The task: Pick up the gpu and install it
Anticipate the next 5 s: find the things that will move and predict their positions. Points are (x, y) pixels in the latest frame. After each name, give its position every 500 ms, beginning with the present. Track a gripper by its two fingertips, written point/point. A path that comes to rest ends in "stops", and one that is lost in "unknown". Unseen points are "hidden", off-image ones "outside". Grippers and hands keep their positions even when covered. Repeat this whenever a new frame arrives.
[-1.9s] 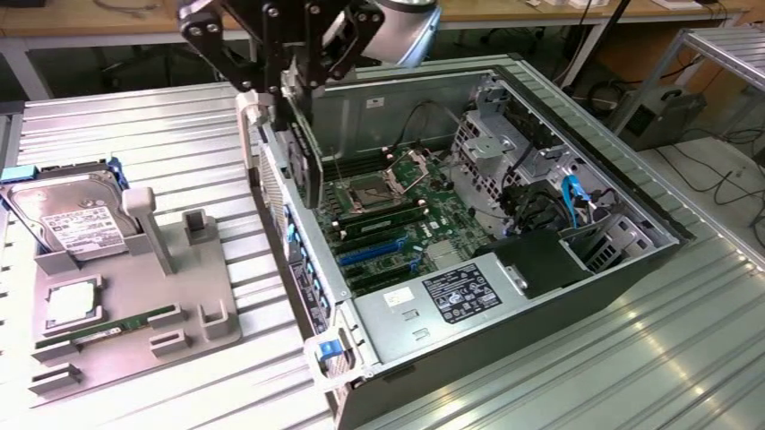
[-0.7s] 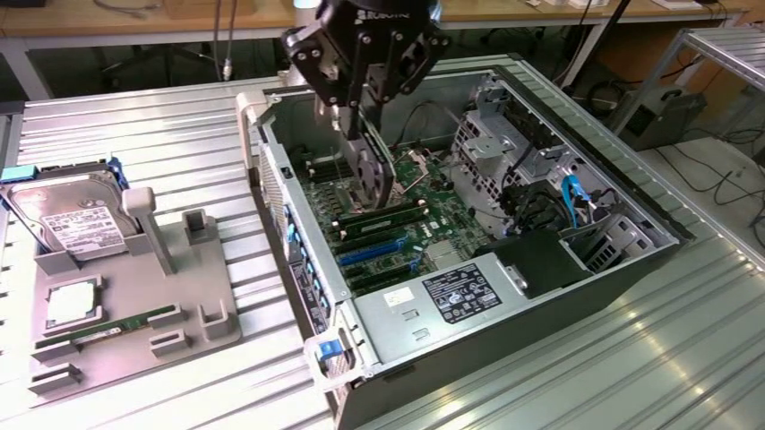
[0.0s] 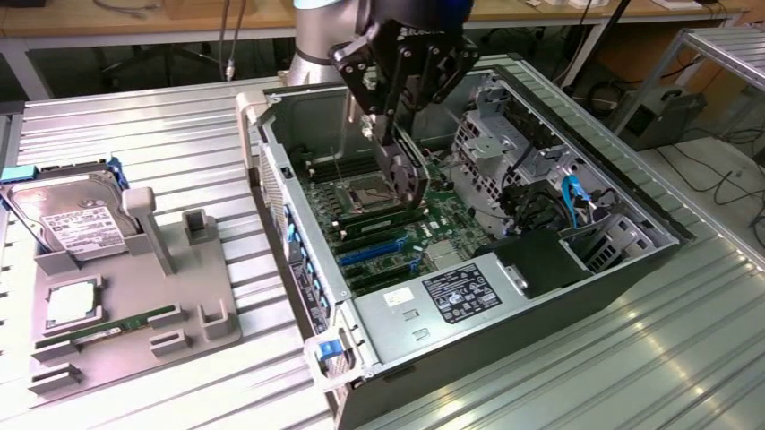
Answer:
graphics card: (393, 147) (411, 147) (423, 147) (425, 148) (427, 148) (427, 148) (426, 148) (424, 148) (422, 149) stops
gripper: (402, 139)/(387, 142) (419, 141)/(405, 144) (434, 145)/(421, 148) (435, 147)/(422, 150) stops

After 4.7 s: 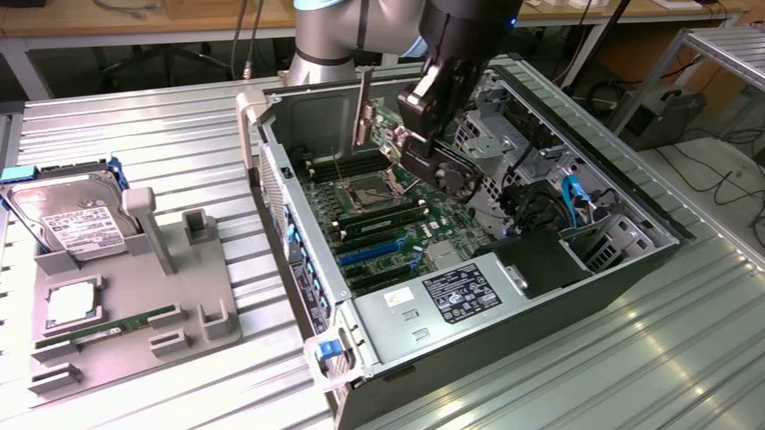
graphics card: (420, 150) (417, 152) (415, 154) (413, 156) (411, 159) (408, 162) (405, 167) (402, 172) (398, 178) (395, 184) (391, 191)
gripper: (431, 147)/(423, 154) (429, 147)/(423, 156) (428, 148)/(423, 157) (426, 149)/(423, 159) (425, 151)/(422, 161) (422, 154)/(422, 164) (420, 156)/(421, 166) (417, 160)/(421, 170) (413, 167)/(419, 177) (409, 174)/(414, 185) (403, 181)/(408, 192)

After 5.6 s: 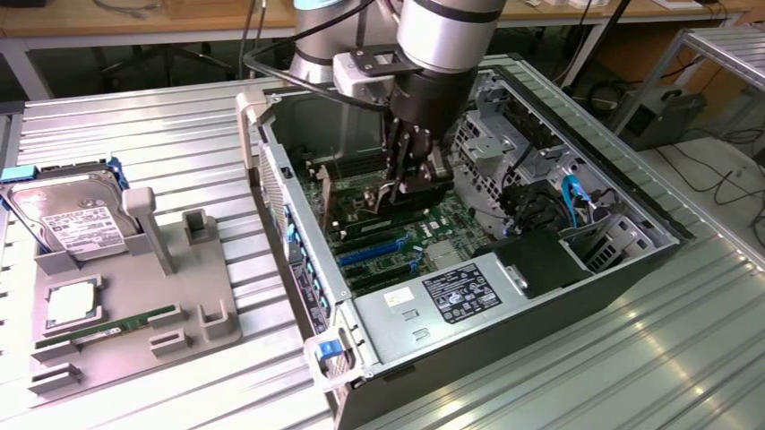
graphics card: (387, 201) (385, 207) (381, 215) (378, 222) (378, 223) (377, 224) (376, 227) (375, 229) stops
gripper: (394, 189)/(400, 199) (393, 195)/(398, 206) (387, 209)/(392, 219) (385, 215)/(391, 225) (385, 215)/(391, 225) (385, 216)/(390, 226) (383, 218)/(388, 228) (381, 221)/(386, 231) (380, 224)/(386, 234) stops

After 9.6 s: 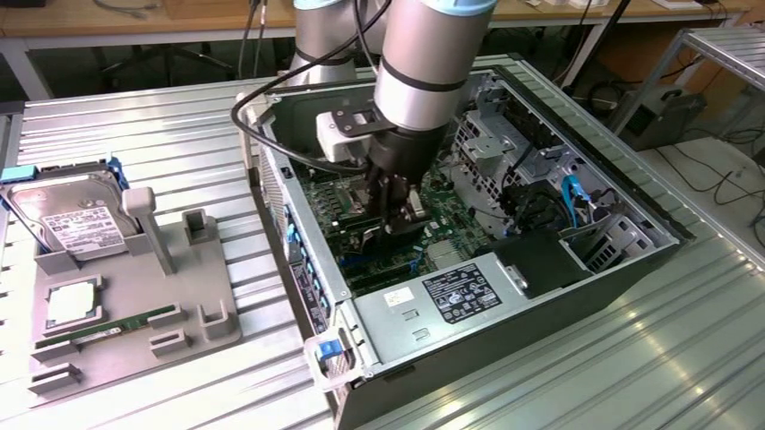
gripper: (375, 216)/(386, 238) (374, 212)/(385, 233) (376, 217)/(379, 223) (374, 220)/(375, 221) (374, 221)/(374, 221) (372, 221)/(372, 222) (370, 223)/(370, 223) (371, 224)/(371, 224) stops

